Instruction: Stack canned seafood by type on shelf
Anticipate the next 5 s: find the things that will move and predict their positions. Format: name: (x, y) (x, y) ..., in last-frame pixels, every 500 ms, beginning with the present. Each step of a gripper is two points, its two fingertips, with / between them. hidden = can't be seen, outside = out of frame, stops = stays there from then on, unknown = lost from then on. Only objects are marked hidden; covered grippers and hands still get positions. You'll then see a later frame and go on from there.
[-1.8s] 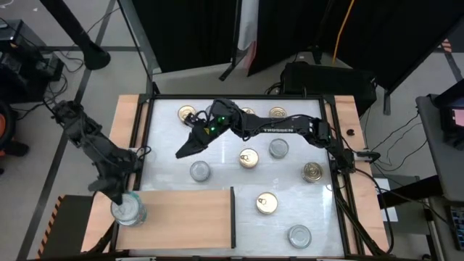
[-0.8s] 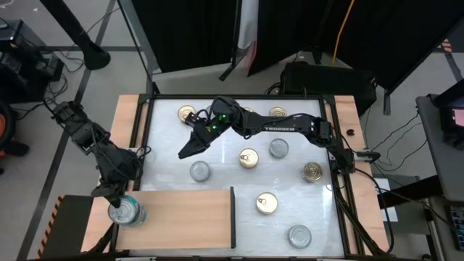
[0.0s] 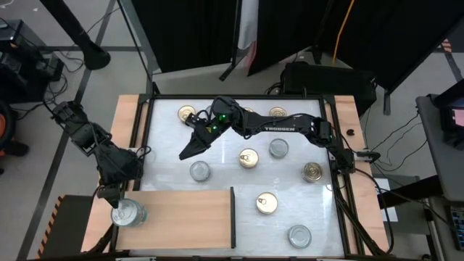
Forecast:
robot's left gripper: (118, 202)/(116, 209) (108, 194)/(109, 202) (132, 169)/(133, 175) (151, 109)/(154, 113) (168, 112)/(173, 116) (198, 127)/(204, 131) (209, 128)/(214, 133) (202, 135)/(208, 140) (201, 136)/(208, 141) (201, 135)/(208, 140) (200, 140)/(206, 145)
robot's right gripper: (180, 155)/(180, 158) (181, 150)/(181, 154) (221, 133)/(223, 130) (275, 127)/(280, 115) (279, 139)/(278, 136) (282, 139)/(282, 138) (287, 136)/(287, 135) (287, 147)/(287, 147) (286, 144)/(286, 144) stops

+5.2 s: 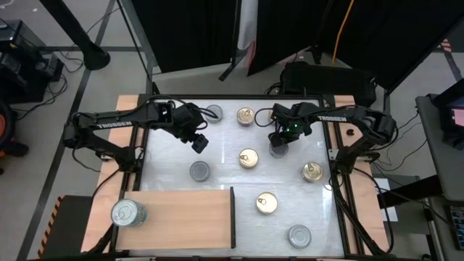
flat silver can: (278, 149) (280, 149) (282, 149) (284, 149) (284, 149) (285, 146) (285, 143) (289, 141) (294, 150) stops
robot's right gripper: (285, 143)/(285, 143) (286, 144)/(286, 144) (287, 144)/(287, 144) (290, 142)/(290, 142) (291, 141)/(291, 141) (291, 141)/(291, 141) (292, 140)/(292, 140) (294, 137)/(294, 137) (296, 136)/(296, 136) (297, 139)/(297, 139) (294, 141)/(294, 141)

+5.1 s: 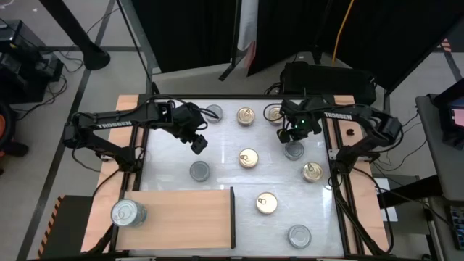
flat silver can: (294, 150) (302, 151) (304, 152) (305, 153) (306, 154) (307, 149) (313, 153) stops
robot's right gripper: (294, 141)/(294, 141) (289, 142)/(289, 142) (295, 142)/(295, 142) (301, 147)/(301, 147) (299, 147)/(299, 147) (295, 148)/(295, 148) (294, 149)/(294, 149) (305, 148)/(305, 148) (306, 150)/(306, 150) (308, 150)/(308, 149) (309, 153)/(309, 153)

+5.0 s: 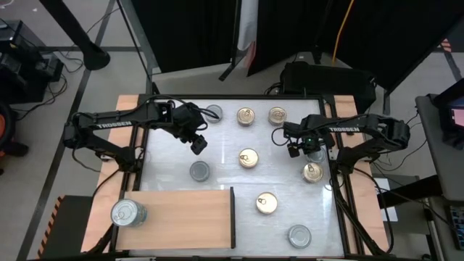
flat silver can: (315, 154) (312, 154) (309, 155) (309, 155) (309, 155) (307, 153) (305, 150) (303, 143) (302, 135) stops
robot's right gripper: (309, 153)/(309, 153) (307, 153)/(307, 153) (302, 152)/(302, 152) (302, 152)/(302, 152) (301, 152)/(301, 152) (301, 151)/(301, 151) (295, 157)/(295, 157) (290, 157)/(290, 157) (300, 137)/(300, 137) stops

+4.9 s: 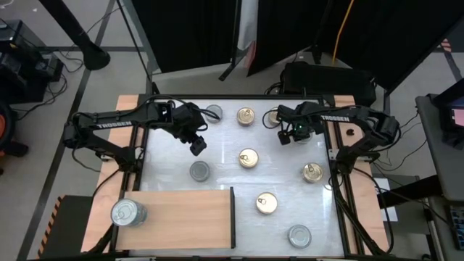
flat silver can: (302, 135) (301, 135) (301, 136) (300, 135) (298, 133) (297, 132) (296, 131) (295, 131) (294, 130) (295, 131) (297, 133)
robot's right gripper: (298, 139)/(298, 139) (295, 143)/(295, 143) (295, 150)/(295, 150) (292, 153)/(292, 153) (294, 138)/(294, 138) (293, 138)/(293, 138) (293, 142)/(293, 142) (292, 145)/(292, 145) (294, 134)/(294, 134) (295, 138)/(295, 138) (301, 152)/(301, 152)

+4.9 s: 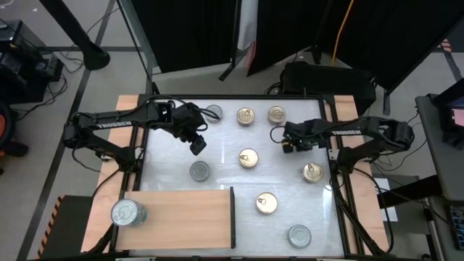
flat silver can: (297, 133) (298, 133) (288, 136) (287, 136) (280, 136) (244, 140) (213, 165) (195, 181) (185, 179) (181, 169) (180, 161)
robot's left gripper: (200, 138)/(205, 145) (200, 138)/(205, 145) (201, 138)/(206, 145) (201, 138)/(206, 145) (202, 136)/(208, 143) (201, 110)/(206, 117) (188, 92)/(194, 100) (191, 91)/(197, 99) (174, 112)/(176, 119) (157, 142)/(157, 143) (175, 151)/(175, 154)
robot's right gripper: (301, 150)/(301, 150) (287, 140)/(287, 139) (289, 137)/(290, 126) (287, 142)/(286, 132) (285, 138)/(285, 134) (243, 140)/(244, 137) (212, 165)/(212, 166) (195, 181)/(196, 181) (185, 176)/(185, 174) (182, 165)/(183, 165) (180, 157)/(181, 157)

